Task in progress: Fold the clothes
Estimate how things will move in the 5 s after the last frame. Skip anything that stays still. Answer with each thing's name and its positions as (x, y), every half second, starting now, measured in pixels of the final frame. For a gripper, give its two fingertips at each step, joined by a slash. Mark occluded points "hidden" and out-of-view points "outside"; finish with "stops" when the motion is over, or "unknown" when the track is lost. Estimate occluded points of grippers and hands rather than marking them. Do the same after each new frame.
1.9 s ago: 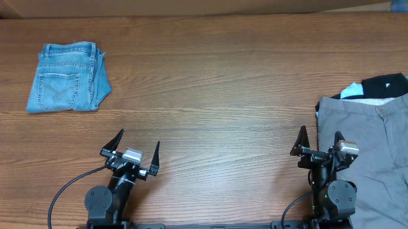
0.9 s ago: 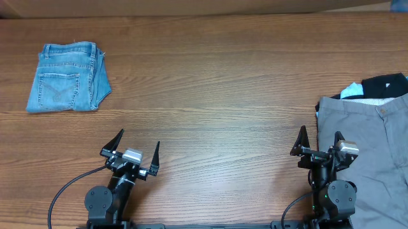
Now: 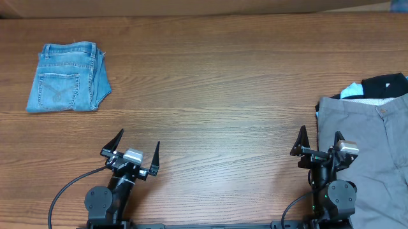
robot's left gripper: (124, 130)/(157, 141) (123, 126)/(158, 140) (115, 111)/(153, 126) (134, 100)/(164, 109) (143, 101)/(170, 110) (143, 102)/(170, 110) (142, 101)/(170, 109) (143, 103)/(170, 109) stops
robot's right gripper: (303, 127)/(335, 133) (282, 133)/(313, 127) (286, 131)/(318, 127) (267, 128)/(294, 127) (263, 110)/(289, 116) (302, 79)/(329, 96) (310, 87)/(333, 105) (317, 96)/(337, 111) (321, 104)/(332, 112) (324, 103)/(334, 110) (330, 106)/(331, 107)

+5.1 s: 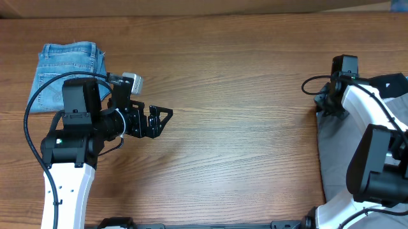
gray shorts: (373, 164) (373, 149) (322, 121) (314, 124) (312, 125) (312, 125) (301, 124) (246, 120) (207, 121) stops
robot's left gripper: (144, 106)/(170, 112) (145, 105)/(171, 111) (107, 86)/(140, 88) (145, 80)/(176, 90) (195, 90)/(218, 99) (201, 106)/(218, 111) (210, 108)/(210, 108) (136, 94)/(136, 94) (110, 84)/(125, 80) (188, 61)/(189, 61) (184, 65)/(184, 65)
robot's right gripper: (331, 108)/(331, 108) (353, 58)/(353, 58) (208, 62)/(234, 60) (249, 51)/(283, 52) (279, 76)/(313, 80) (279, 84)/(313, 88) (279, 84)/(313, 88) (282, 81)/(318, 87) (287, 73)/(327, 81) (284, 73)/(323, 80) (277, 79)/(313, 84)

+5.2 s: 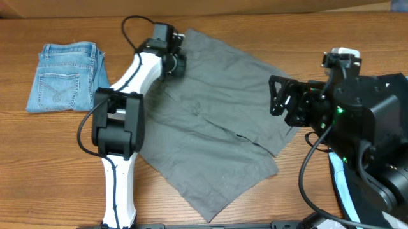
gray shorts: (207, 121) (180, 109) (180, 109) (180, 109) (180, 109) (196, 110) (208, 111) stops
robot's left gripper: (176, 66)/(176, 66) (130, 68)/(131, 68) (114, 26)/(125, 24) (92, 38)/(127, 34) (94, 52)/(129, 48) (94, 53)/(129, 49) (95, 65)/(130, 61) (58, 81)/(96, 67) (73, 126)/(103, 108) (97, 156)/(116, 140) (106, 159)/(120, 146)
robot's right gripper: (271, 80)/(306, 84) (267, 79)/(300, 86) (274, 87)/(303, 102) (253, 127)/(276, 132) (251, 136)/(262, 137) (273, 137)/(273, 137) (305, 108)/(317, 116) (311, 98)/(325, 107) (308, 109)/(323, 119) (306, 108)/(323, 120) (306, 106)/(323, 118)

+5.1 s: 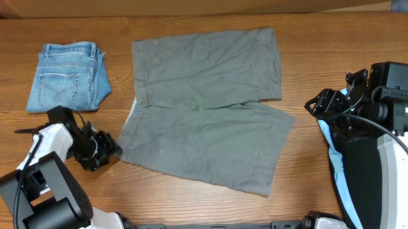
gray shorts: (208, 111) (208, 111) (208, 111) (208, 111) (209, 111) (209, 111) (209, 111) (209, 111) (209, 111) (209, 109) (208, 103)
robot's left gripper: (109, 161)/(121, 150) (110, 154)/(121, 146) (113, 152)/(119, 147) (117, 154)/(118, 153) (119, 156)/(121, 154) (118, 156)/(122, 154) (118, 156)/(122, 153) (118, 156)/(123, 153) (118, 156)/(124, 152) (118, 152)/(120, 150) (98, 139)/(108, 133)
robot's right gripper: (306, 106)/(323, 118) (306, 106)/(323, 117) (306, 106)/(323, 117) (306, 112)/(321, 123) (287, 158)/(299, 169) (266, 179)/(275, 187) (263, 185)/(272, 193) (262, 189)/(272, 198) (268, 193)/(269, 194) (272, 183)/(272, 183) (284, 144)/(284, 144)

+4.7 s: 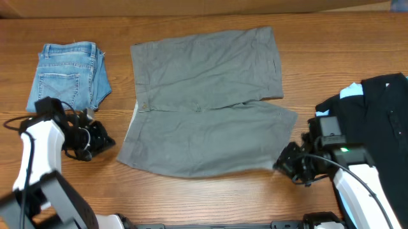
gray shorts: (208, 106) (208, 101) (208, 101) (208, 101) (209, 101) (209, 102) (210, 102) (210, 100) (209, 97) (206, 100) (207, 107)
robot's left gripper: (112, 143)/(114, 141) (97, 146)/(110, 137) (121, 167)/(132, 156) (122, 168)/(135, 155) (127, 164)/(134, 156) (131, 160)/(136, 154) (137, 162)/(137, 162) (136, 161)/(137, 161) (119, 135)/(119, 135) (97, 121)/(97, 121) (81, 125)/(82, 125)
robot's right gripper: (275, 164)/(276, 164) (284, 145)/(285, 145) (284, 145)/(284, 145) (284, 144)/(284, 144) (284, 144)/(284, 144) (284, 144)/(284, 144) (284, 144)/(284, 144) (284, 143)/(285, 144) (294, 134)/(294, 134) (309, 121)/(309, 122) (314, 110)/(314, 110)

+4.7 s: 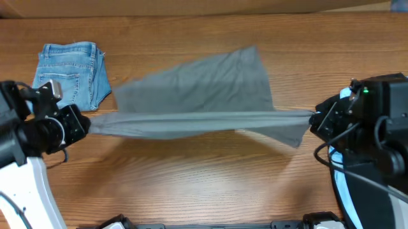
gray shorts: (205, 102) (209, 110) (212, 118) (212, 118) (213, 118) (214, 118) (213, 117) (212, 114) (210, 109) (210, 109) (201, 111)
robot's left gripper: (86, 121)/(86, 121) (85, 130)/(85, 130) (91, 135)/(92, 135) (123, 133)/(134, 130) (145, 132)/(154, 130) (154, 130)/(154, 130) (146, 126)/(146, 126) (128, 127)/(128, 127) (121, 115)/(121, 115) (123, 124)/(123, 124) (116, 126)/(117, 125)
robot's right gripper: (314, 119)/(314, 119) (305, 94)/(305, 94) (289, 76)/(289, 76) (287, 78)/(287, 78) (287, 79)/(287, 79) (287, 79)/(287, 79) (287, 80)/(287, 80) (285, 62)/(285, 62) (276, 51)/(277, 51) (271, 50)/(271, 50) (265, 44)/(285, 54)

